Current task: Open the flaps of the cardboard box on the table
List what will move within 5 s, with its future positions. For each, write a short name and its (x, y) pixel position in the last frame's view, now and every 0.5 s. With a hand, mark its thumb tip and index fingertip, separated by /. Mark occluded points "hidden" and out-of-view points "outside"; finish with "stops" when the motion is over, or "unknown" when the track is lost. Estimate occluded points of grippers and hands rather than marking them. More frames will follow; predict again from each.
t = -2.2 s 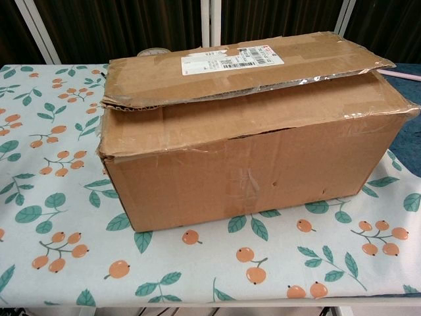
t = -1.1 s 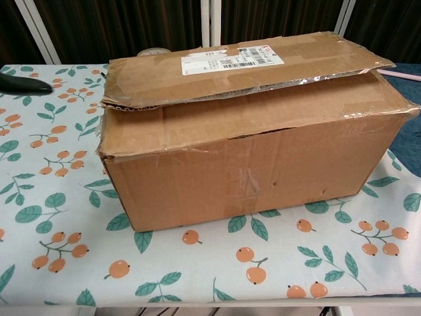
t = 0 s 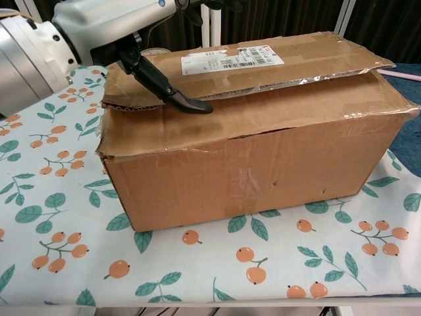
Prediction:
left robot hand: (211, 109)/(241, 8) (207, 104)/(243, 11) (197, 50)/(214, 0) outside outside outside outside outside outside outside outside
right robot hand: outside outside outside outside outside outside (313, 2)/(281, 11) (276, 14)/(244, 37) (275, 19)/(249, 46) (283, 0)/(262, 31) outside

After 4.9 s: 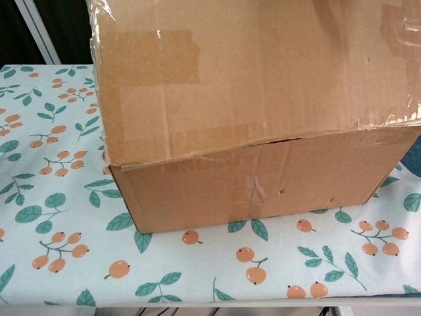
brown cardboard box: (258, 130) (258, 130) (259, 150) (259, 150) (259, 150) (259, 150) (263, 151) (269, 151) (270, 151) (274, 150) (279, 150)
right robot hand: outside outside outside outside (281, 20)/(254, 68) (268, 46)/(262, 95) (279, 45)/(280, 90) (310, 17)/(314, 53) (335, 0)/(343, 24) outside outside

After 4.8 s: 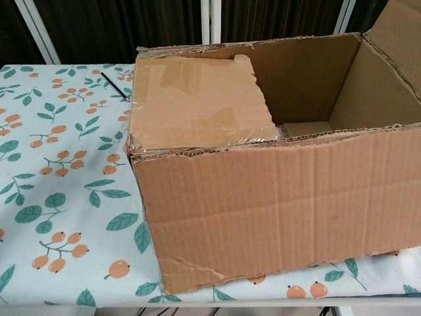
brown cardboard box: (279, 150) (279, 150) (279, 150) (279, 150) (276, 150) (261, 150) stops
right robot hand: outside outside outside (342, 75)/(300, 6) (276, 105)/(209, 23) (251, 88)/(194, 0) (170, 13)/(141, 0) (38, 0)/(33, 0) (54, 0)/(43, 0) outside outside

